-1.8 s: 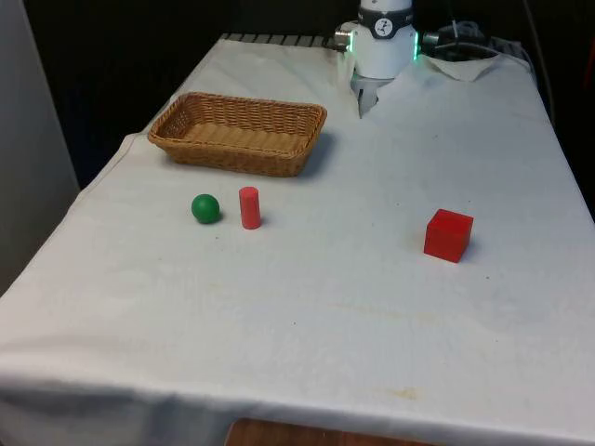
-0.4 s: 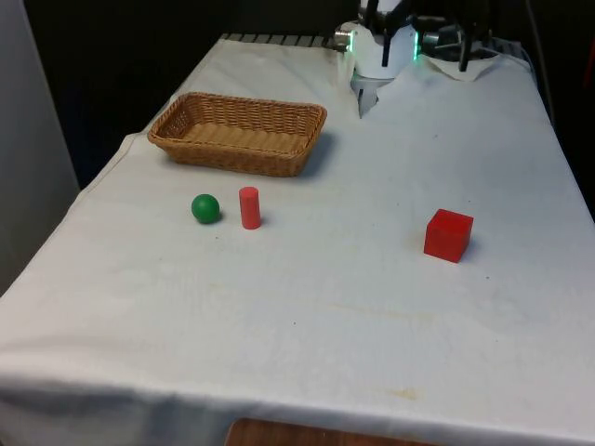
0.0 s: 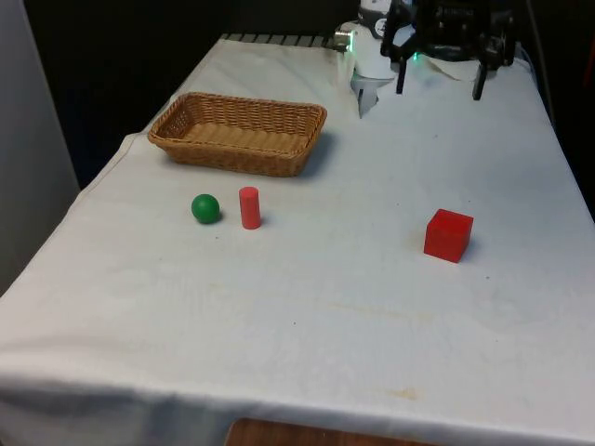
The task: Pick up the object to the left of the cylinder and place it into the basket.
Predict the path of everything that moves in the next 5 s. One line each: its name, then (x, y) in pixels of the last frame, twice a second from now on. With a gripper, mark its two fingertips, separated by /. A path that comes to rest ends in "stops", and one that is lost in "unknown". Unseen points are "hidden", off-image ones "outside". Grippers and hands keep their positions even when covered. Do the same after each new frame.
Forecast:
red cube: (448, 235) (448, 235) (448, 235) (448, 235) (448, 235) (448, 235) (448, 235) (448, 236) (449, 235) (439, 206) (430, 176)
black two-finger gripper: (399, 93)/(476, 99) (407, 126)/(483, 133) (406, 152)/(482, 161) (410, 171)/(484, 179) (414, 189)/(487, 197) (422, 208)/(495, 218) (416, 222)/(485, 236) (425, 234)/(470, 243) (426, 232)/(470, 242) (416, 204)/(460, 211) (407, 175)/(451, 181)

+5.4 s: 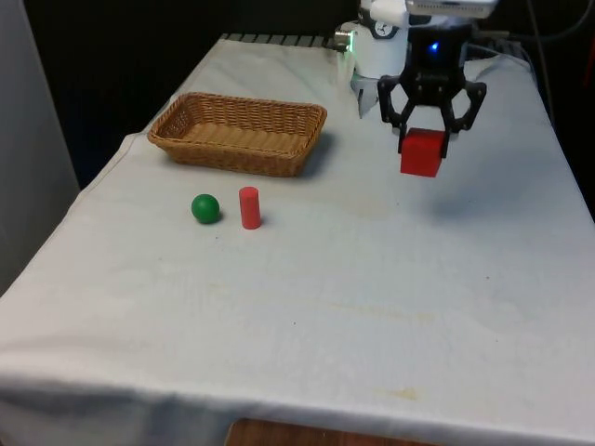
red cube: (422, 152) (397, 138) (373, 125) (351, 112) (333, 101) (317, 98) (299, 97) (280, 95) (262, 96) (245, 100) (238, 103)
black two-finger gripper: (400, 152)/(443, 157) (376, 138)/(417, 142) (352, 125)/(392, 128) (330, 113)/(370, 115) (313, 102)/(351, 104) (298, 99)/(335, 101) (280, 96)/(317, 100) (261, 95)/(297, 99) (243, 96)/(279, 100) (227, 98)/(261, 104) (221, 102)/(254, 108)

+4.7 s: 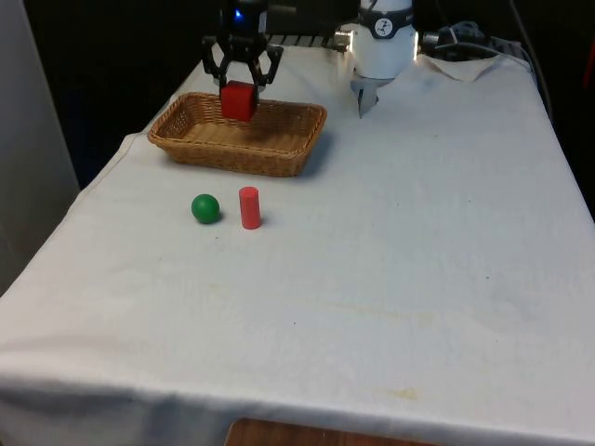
red cube: (239, 101) (238, 104) (241, 106) (239, 108) (238, 113) (236, 119) (234, 123) (235, 127) stops
black two-finger gripper: (221, 99)/(255, 106) (220, 103)/(254, 109) (222, 105)/(257, 111) (222, 107)/(255, 113) (221, 111)/(254, 118) (218, 115)/(252, 122) (215, 118)/(251, 124) (211, 117)/(256, 123) (206, 115)/(258, 120) (202, 109)/(256, 111) (203, 106)/(260, 105)

